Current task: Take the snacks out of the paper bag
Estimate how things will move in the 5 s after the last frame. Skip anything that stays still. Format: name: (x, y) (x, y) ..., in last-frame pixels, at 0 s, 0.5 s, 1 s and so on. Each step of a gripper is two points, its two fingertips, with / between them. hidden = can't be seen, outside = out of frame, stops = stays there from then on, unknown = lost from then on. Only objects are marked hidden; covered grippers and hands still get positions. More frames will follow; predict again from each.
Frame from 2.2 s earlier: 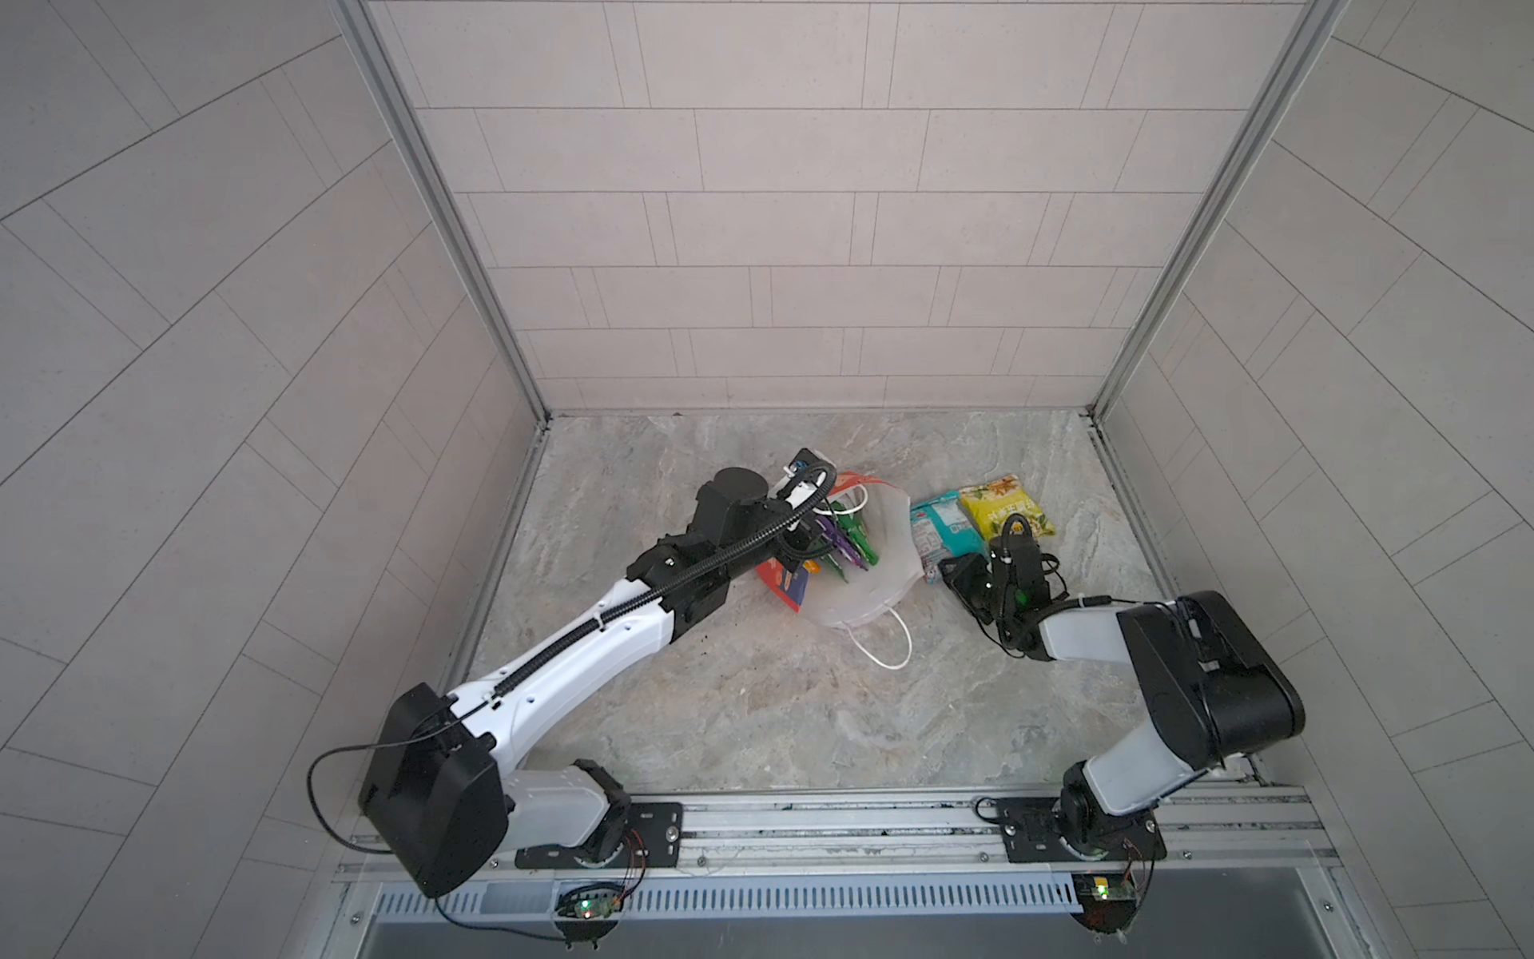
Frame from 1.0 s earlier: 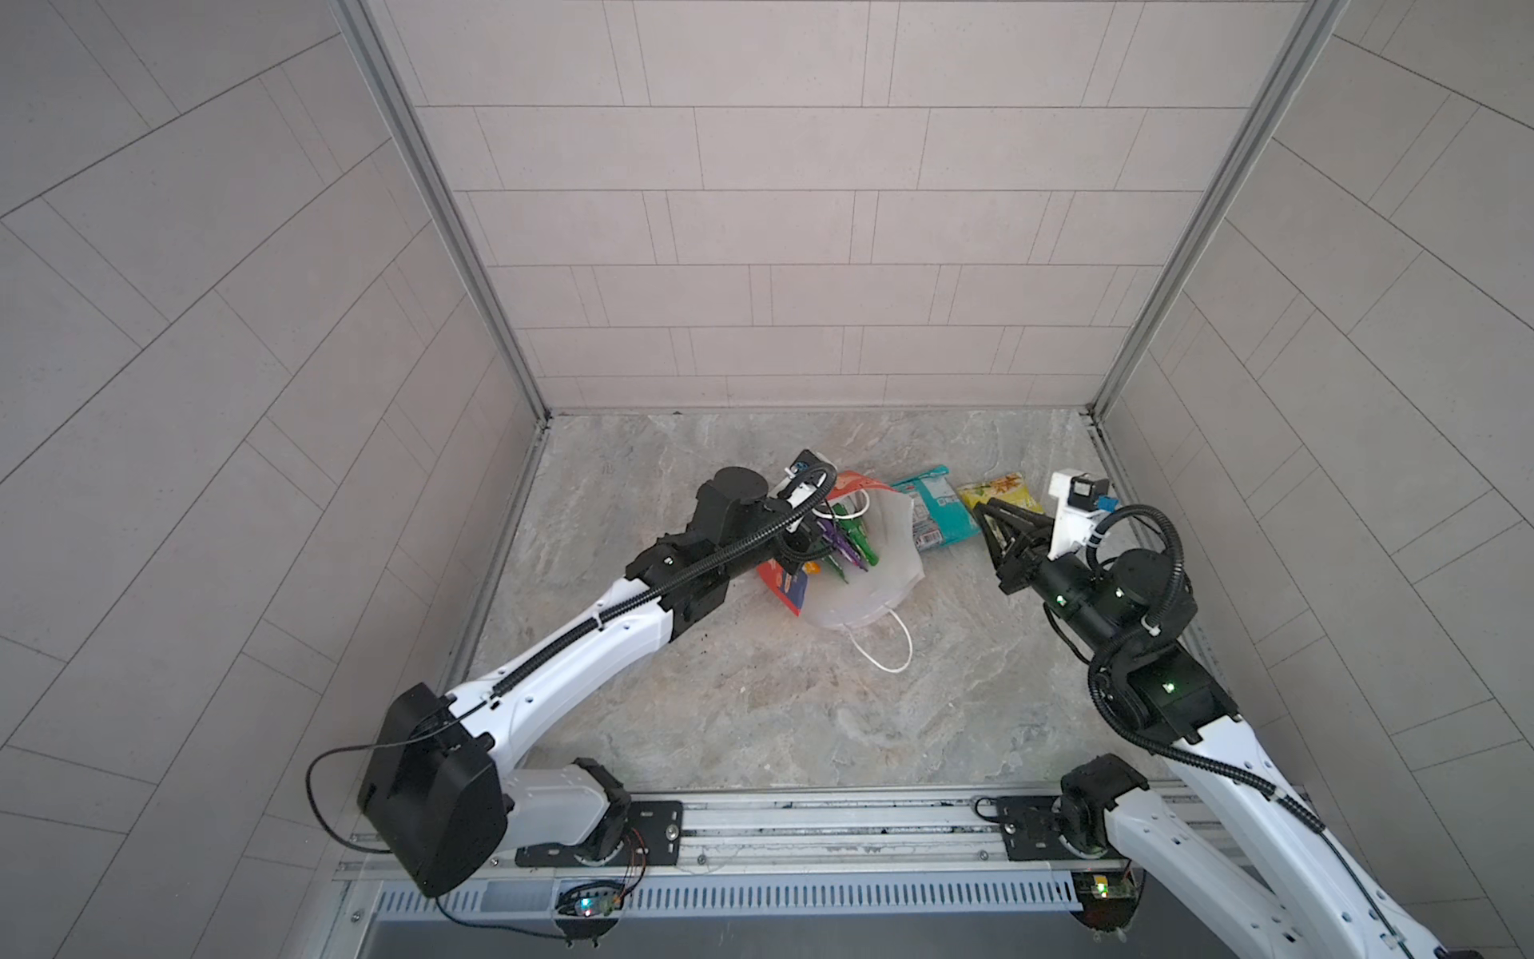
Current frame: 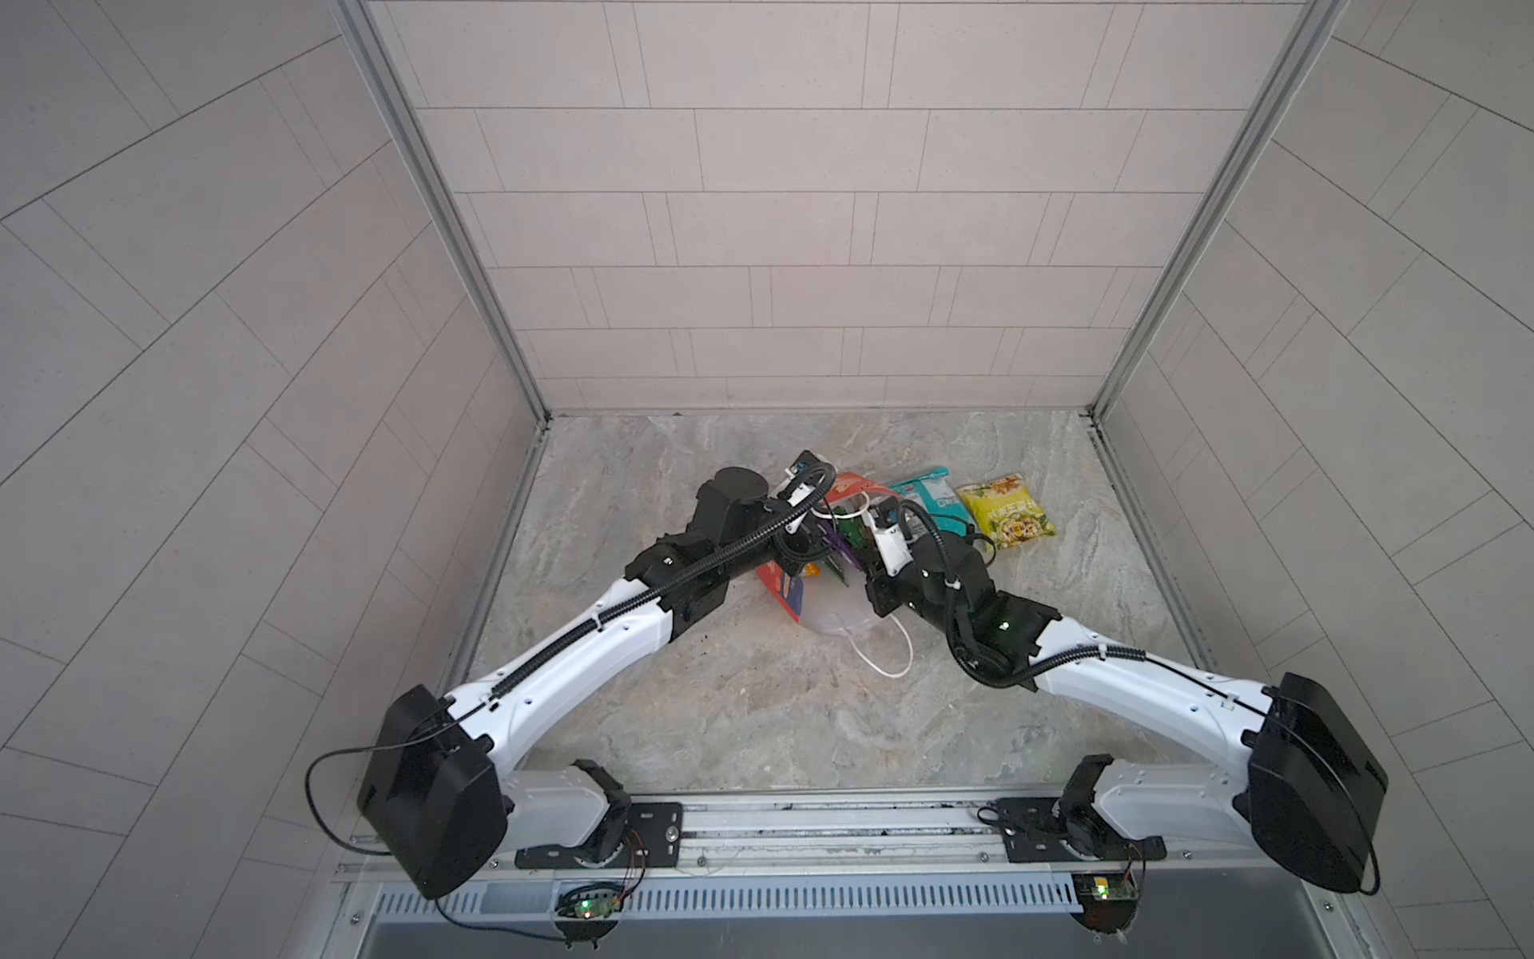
right gripper: (844, 554)/(858, 537) (836, 547)/(853, 532) (828, 545)/(845, 530) (820, 543)/(837, 529) (815, 542)/(832, 527) (815, 543)/(833, 527) (815, 544)/(834, 527) (815, 544)/(834, 527) (814, 545)/(833, 527) (822, 547)/(840, 528) (831, 547)/(848, 530)

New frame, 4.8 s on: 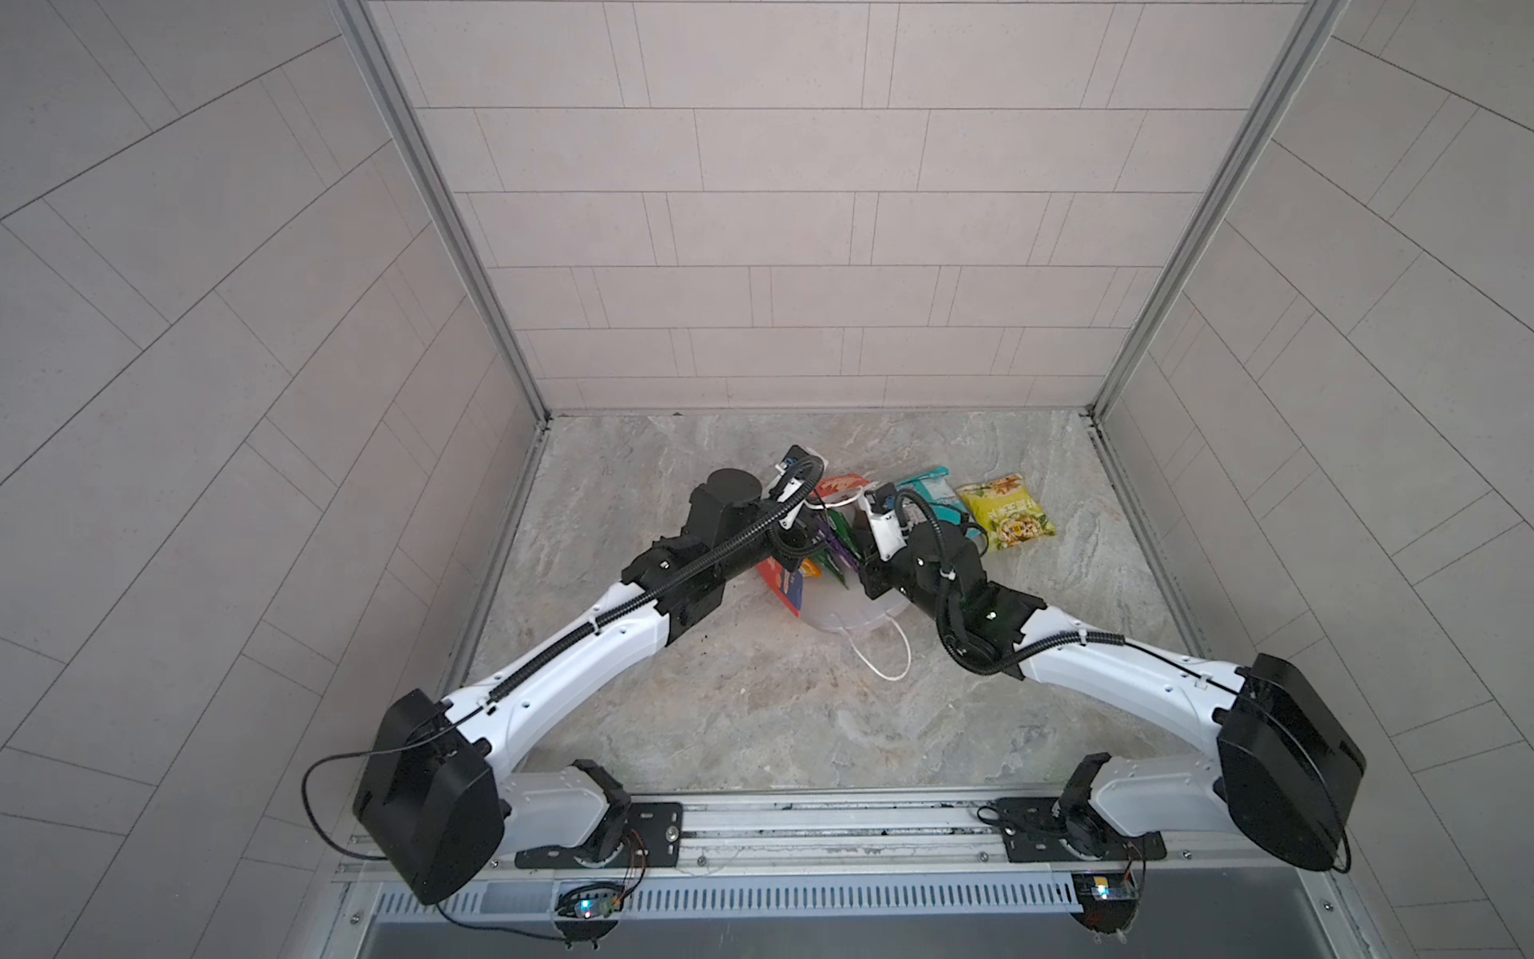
green Fox's candy packet: (839, 539) (836, 539) hidden (844, 535) (856, 537) (878, 541) (930, 500) (990, 448) (1056, 441) (1079, 448) (1070, 468)
right gripper: (836, 547)/(853, 530) (822, 547)/(839, 530) (815, 540)/(829, 528) (834, 538)/(843, 530) (872, 538)/(879, 531) (912, 535)/(917, 528) (966, 496)/(971, 488) (1023, 448)/(1028, 439) (1067, 442)/(1072, 434) (1091, 442)/(1096, 435) (1089, 451)/(1092, 444)

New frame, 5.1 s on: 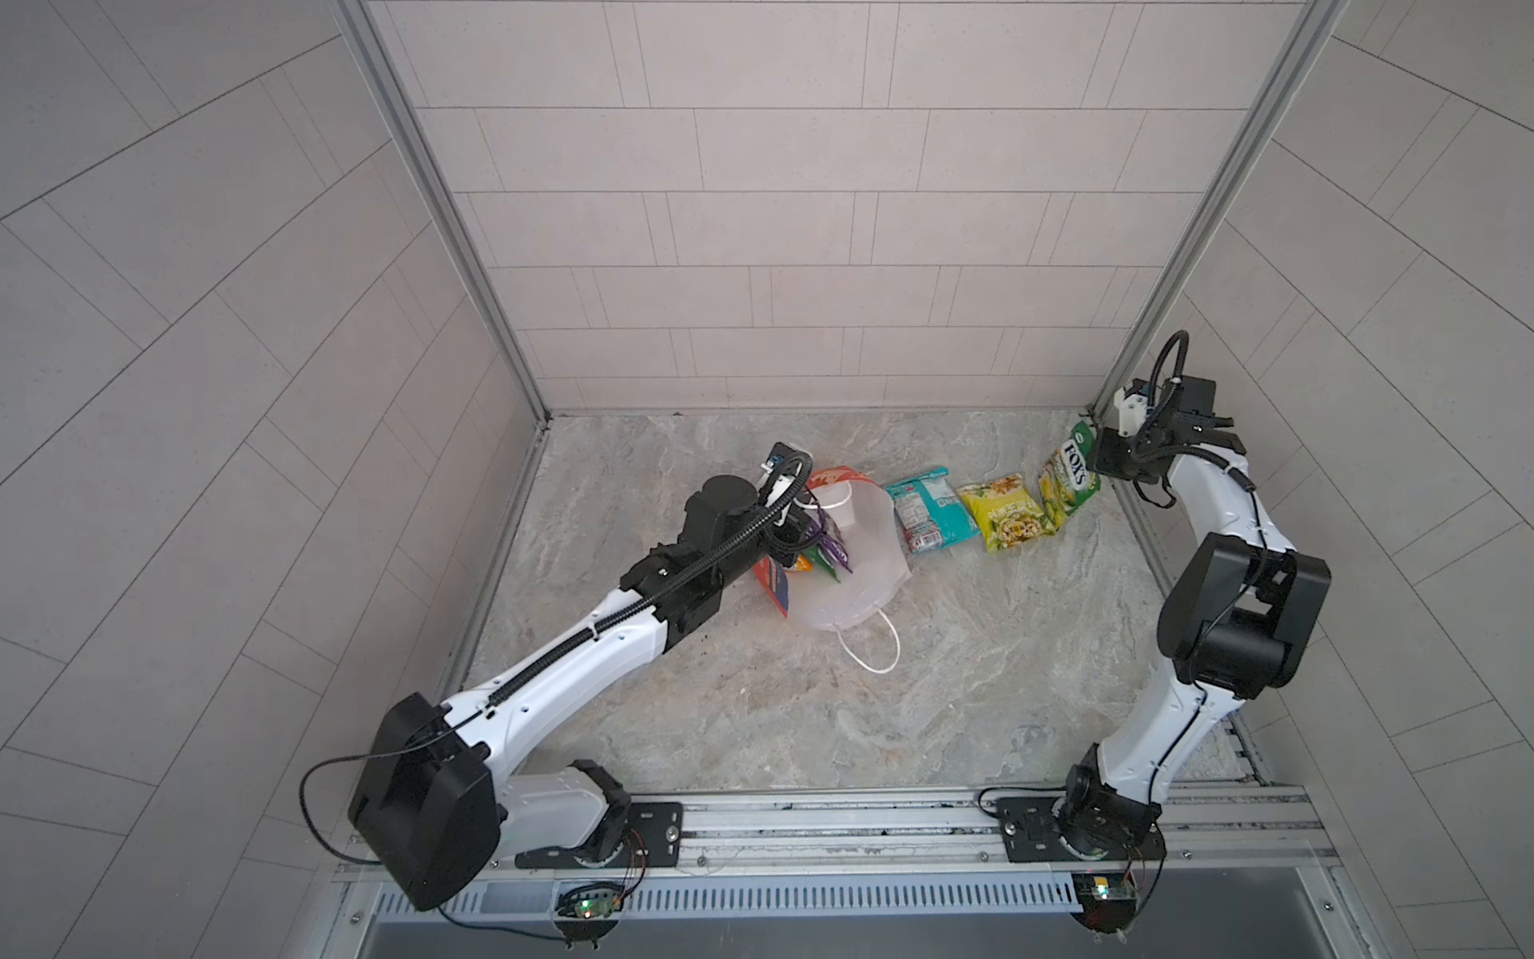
green Fox's candy packet: (1069, 472) (1047, 491) (1058, 493) (1076, 496) (1076, 515) stops
right gripper: (1088, 453)/(1091, 446) (1052, 472)/(1055, 465) (1069, 468)/(1071, 461) (1088, 465)/(1091, 458) (1088, 484)/(1093, 475) (1095, 494)/(1100, 475) (1051, 479)/(1056, 461) (923, 498)/(926, 483) (925, 504)/(927, 490) (921, 508)/(924, 494) (913, 508)/(917, 496)

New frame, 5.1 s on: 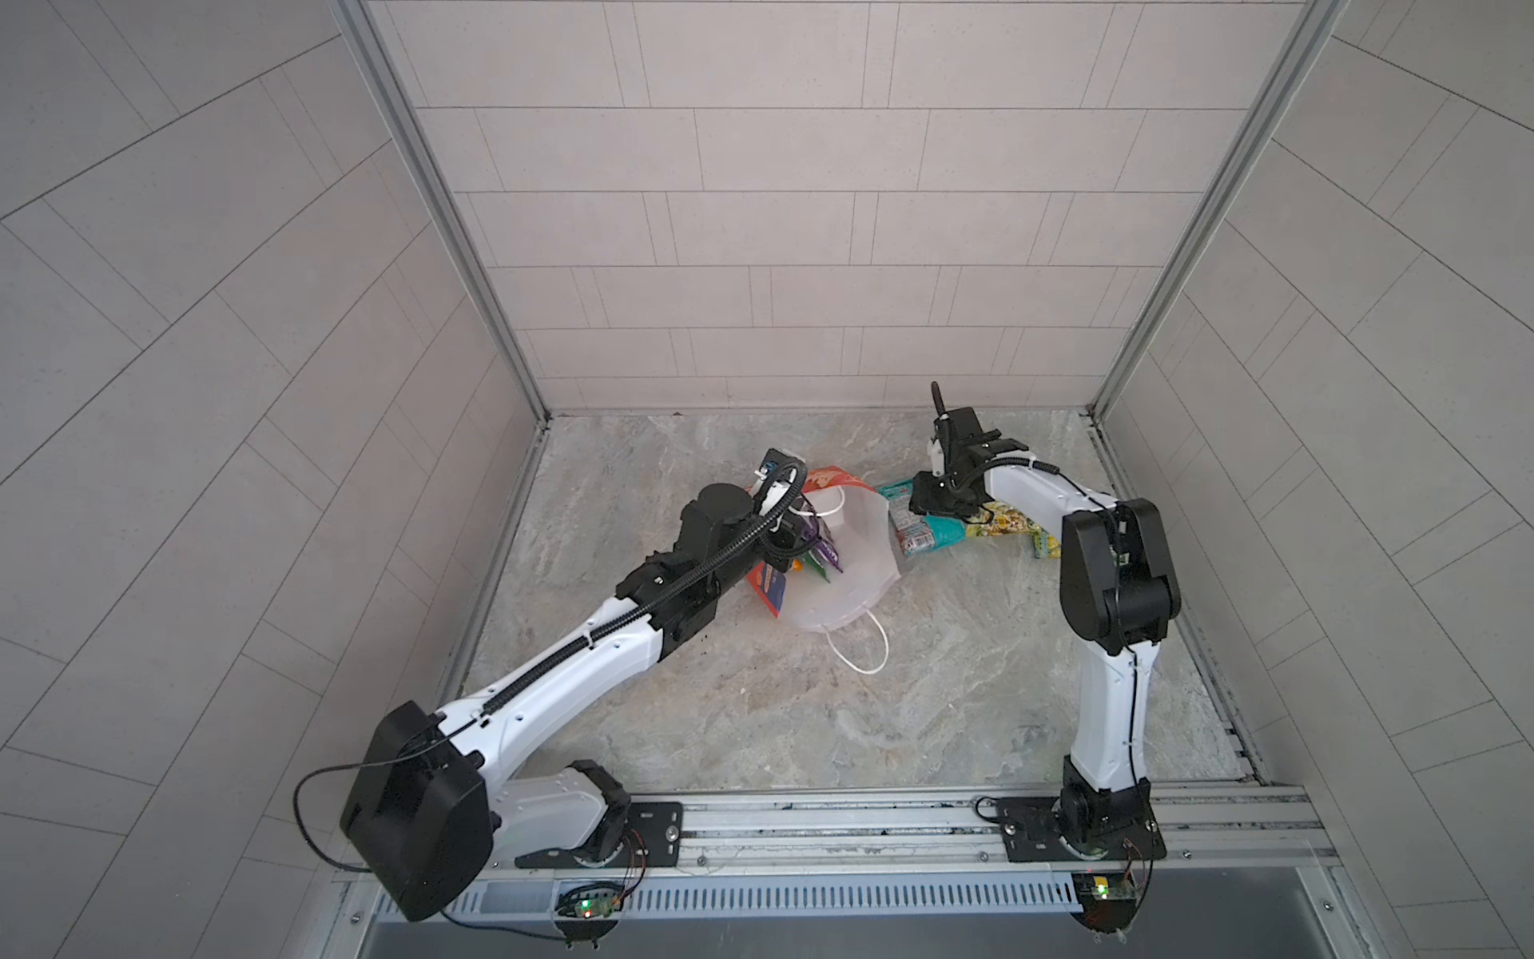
right gripper: (911, 508)/(916, 496) (884, 495)/(890, 484) (872, 495)/(880, 485) (884, 515)/(894, 505) (896, 535)/(908, 525) (851, 578)/(865, 563) (830, 591)/(847, 575) (827, 592)/(845, 576) (817, 575)/(835, 560) (811, 566)/(830, 552) (808, 563)/(827, 549)

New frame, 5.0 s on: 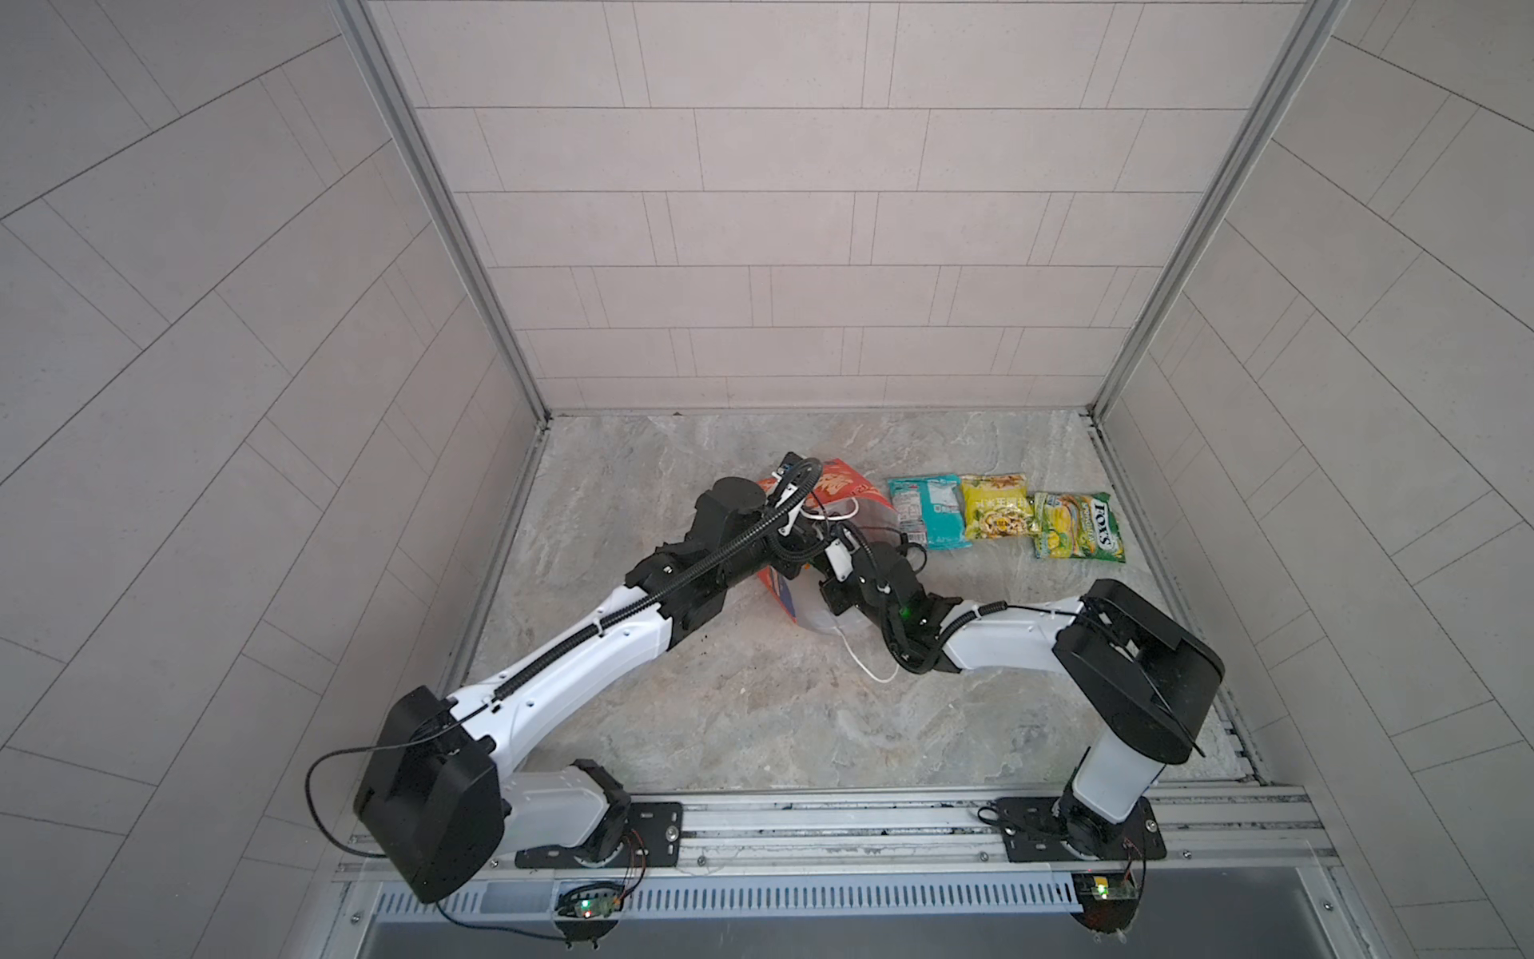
purple Fox's candy packet: hidden hidden hidden (820, 547) (831, 552) (868, 560) (917, 566) (966, 573) (995, 588) (1012, 609) (1028, 629)
right gripper: (808, 563)/(827, 549) (808, 558)/(824, 545) (809, 553)/(820, 543) (822, 549)/(829, 541) (851, 562)/(858, 555) (894, 571)/(901, 563) (941, 567)/(948, 559) (988, 563)/(995, 555) (1017, 572)/(1024, 565) (1035, 591)/(1041, 583) (1050, 603)/(1055, 591)

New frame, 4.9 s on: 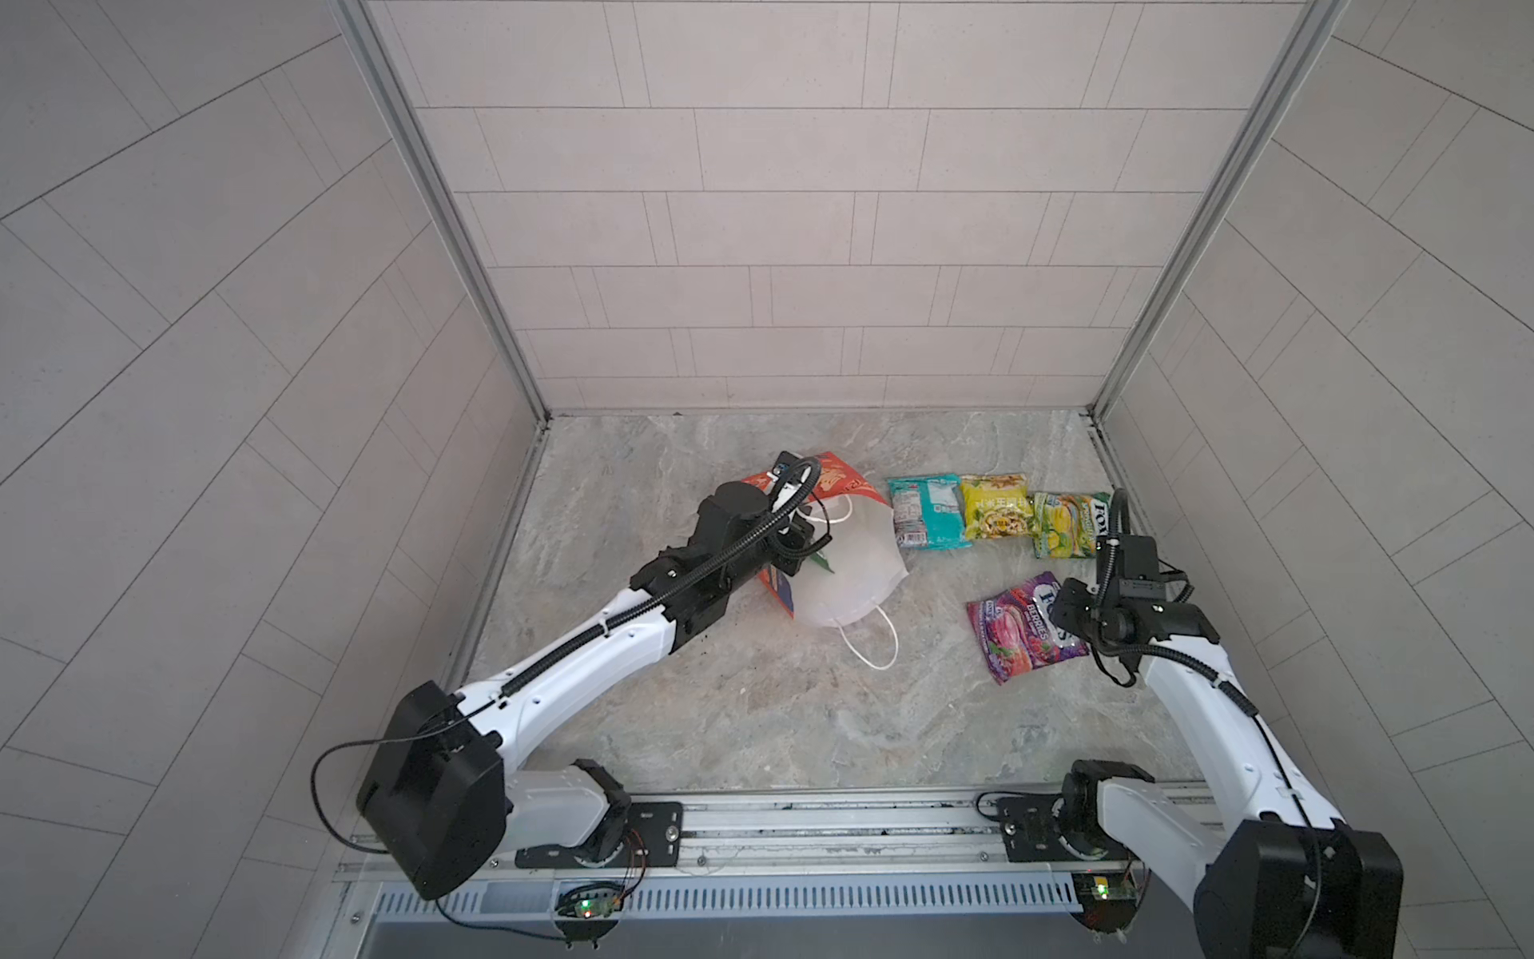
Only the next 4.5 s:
purple Fox's candy packet: (1026, 626) (1033, 635) (1034, 634) (1046, 629) (1075, 622) (1095, 620) (1095, 617) (1093, 616) stops
right gripper: (1050, 607)/(1055, 597) (1019, 615)/(1027, 602) (974, 644)/(984, 638) (985, 633)/(995, 628) (1010, 616)/(1021, 611) (1042, 605)/(1055, 599) (1084, 589)/(1099, 579) (1112, 608)/(1126, 596) (1106, 643)/(1118, 631) (1098, 628)/(1110, 619)

